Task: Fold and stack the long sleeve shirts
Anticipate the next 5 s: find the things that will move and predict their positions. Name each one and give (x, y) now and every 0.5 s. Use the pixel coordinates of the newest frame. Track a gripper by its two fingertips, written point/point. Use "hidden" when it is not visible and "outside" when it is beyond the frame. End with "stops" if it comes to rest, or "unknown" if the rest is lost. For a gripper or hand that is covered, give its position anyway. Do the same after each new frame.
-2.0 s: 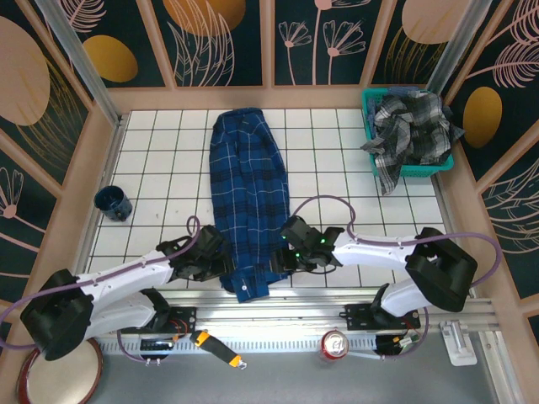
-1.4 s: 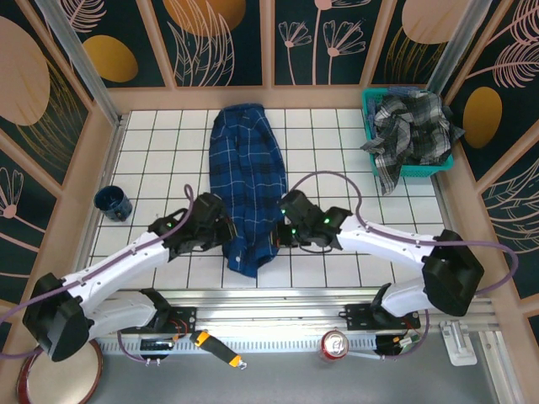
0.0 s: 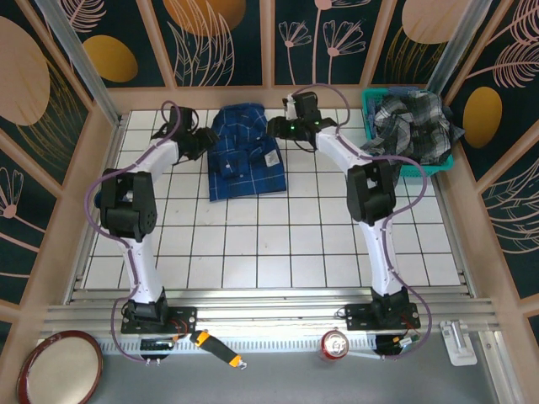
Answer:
blue plaid shirt: (246, 155) (246, 155) (246, 155) (246, 155) (249, 173) (252, 191) (253, 199) (253, 198) (252, 199) (250, 205) (247, 202)
robot's left gripper: (198, 147)/(209, 139) (182, 154)/(197, 146) (181, 176)/(196, 167) (185, 177)/(200, 169) (199, 181)/(210, 176) (224, 166)/(236, 163) (239, 174)/(250, 172) (241, 182)/(251, 182) (235, 172)/(248, 170) (201, 149)/(216, 145) (162, 161)/(182, 153)
robot's right gripper: (265, 130)/(274, 132) (239, 191)/(246, 186) (238, 158)/(245, 154) (242, 141)/(253, 137) (250, 205)/(259, 199) (261, 226)/(272, 210) (265, 266)/(264, 238) (256, 262)/(251, 238) (251, 243)/(251, 242) (242, 220)/(242, 219) (242, 167)/(242, 166)

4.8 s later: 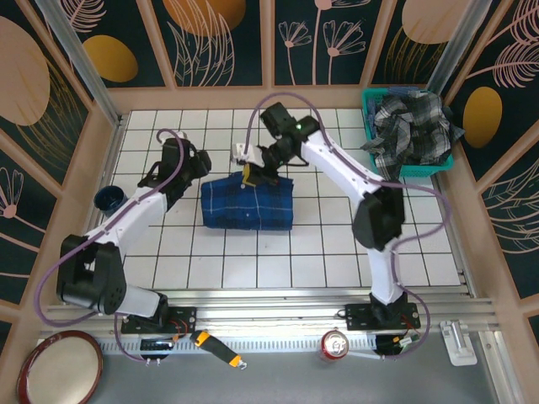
blue plaid shirt: (248, 203) (247, 200) (246, 199) (248, 199) (252, 199) (252, 200) (251, 201) (233, 189) (199, 161) (184, 149) (177, 143)
robot's left gripper: (179, 161)/(196, 156) (168, 161)/(188, 154) (198, 166)/(215, 163) (199, 179)/(212, 176) (187, 157)/(208, 150) (209, 208)/(226, 202) (233, 172)/(263, 169) (232, 192)/(260, 192) (183, 142)/(209, 143) (180, 139)/(206, 126) (191, 162)/(213, 147)
robot's right gripper: (242, 184)/(242, 183) (244, 178)/(244, 173) (247, 162)/(254, 146) (250, 208)/(264, 198) (253, 197)/(269, 187) (259, 200)/(276, 198) (292, 173)/(318, 175) (328, 185)/(354, 194) (343, 187)/(369, 198) (347, 183)/(373, 193) (339, 186)/(366, 193)

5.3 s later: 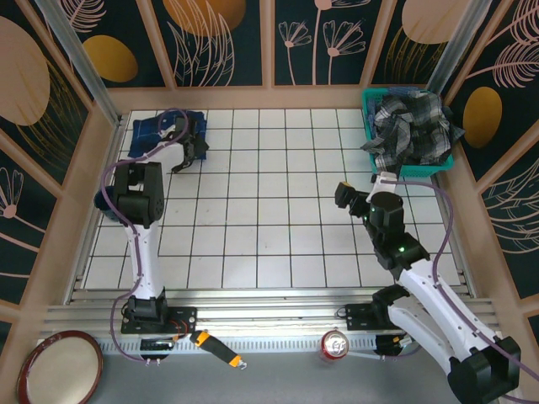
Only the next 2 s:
blue plaid shirt: (168, 136) (146, 130) stops
robot's left gripper: (171, 160)/(192, 146) (148, 155)/(168, 139) (123, 166)/(148, 147) (134, 189)/(163, 180) (135, 192)/(165, 183)
robot's right gripper: (339, 186)/(367, 192) (334, 182)/(362, 187) (367, 176)/(395, 188) (369, 185)/(396, 192) (363, 184)/(392, 187)

